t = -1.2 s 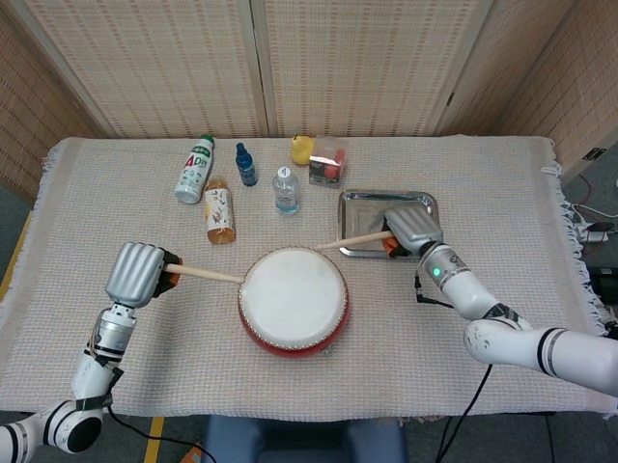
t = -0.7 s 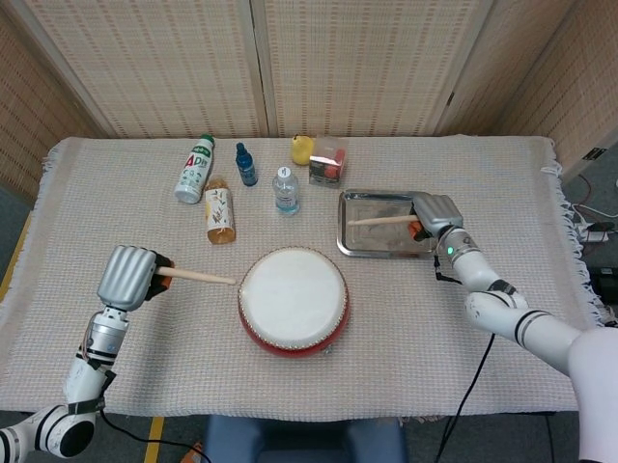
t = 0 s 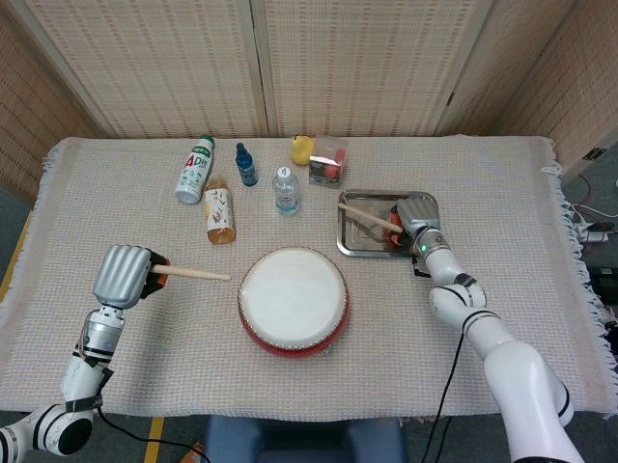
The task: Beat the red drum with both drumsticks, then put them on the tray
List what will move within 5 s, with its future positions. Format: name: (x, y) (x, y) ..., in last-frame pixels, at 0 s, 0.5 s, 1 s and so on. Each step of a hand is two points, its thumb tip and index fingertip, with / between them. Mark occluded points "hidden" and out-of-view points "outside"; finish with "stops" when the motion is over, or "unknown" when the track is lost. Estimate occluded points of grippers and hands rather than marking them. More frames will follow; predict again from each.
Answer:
wooden drumstick: (176, 271) (171, 269) (182, 274) (217, 272) (240, 268) (254, 265) (264, 265) (270, 267) stops
left robot hand: (162, 280)/(167, 263) (157, 278)/(162, 261) (169, 281)/(175, 264) (206, 277)/(212, 261) (229, 274)/(234, 259) (244, 272)/(247, 257) (253, 272)/(256, 257) (259, 273)/(262, 257) stops
right robot hand: (394, 237)/(392, 221) (390, 234)/(388, 207) (388, 233)/(378, 203) (386, 250)/(375, 214) (345, 279)/(337, 244) (310, 296)/(303, 263) (293, 293)/(288, 265) (289, 287)/(285, 273) (286, 283)/(284, 272) stops

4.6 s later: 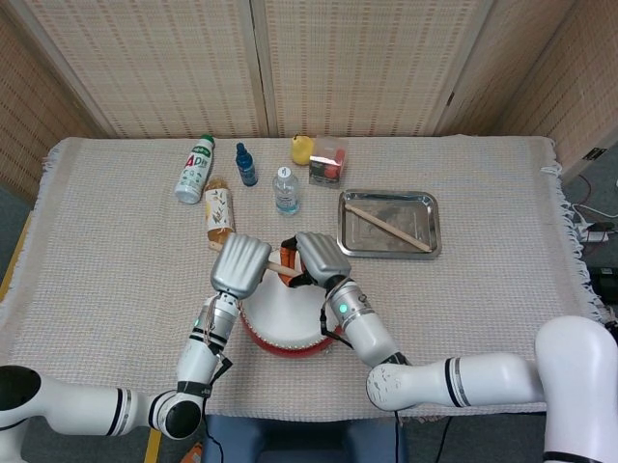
wooden drumstick: (270, 266) (272, 263) (272, 264) (276, 264) (305, 258) (357, 245) (391, 236) (394, 237) (388, 236) (387, 235) (387, 240)
left robot hand: (261, 273)/(266, 257) (257, 270)/(263, 251) (261, 270)/(279, 215) (254, 266)/(272, 207) (229, 254)/(243, 200) (202, 252)/(212, 198) (182, 256)/(190, 201) (172, 258)/(177, 203) (164, 258)/(167, 203) (162, 257)/(165, 201) (152, 258)/(151, 202)
right robot hand: (285, 282)/(283, 272) (289, 279)/(287, 269) (288, 278)/(286, 269) (292, 278)/(290, 268) (323, 273)/(320, 262) (375, 263)/(374, 252) (407, 252)/(407, 240) (408, 250)/(408, 238) (398, 246)/(397, 231) (396, 240)/(394, 215) (416, 241)/(411, 206)

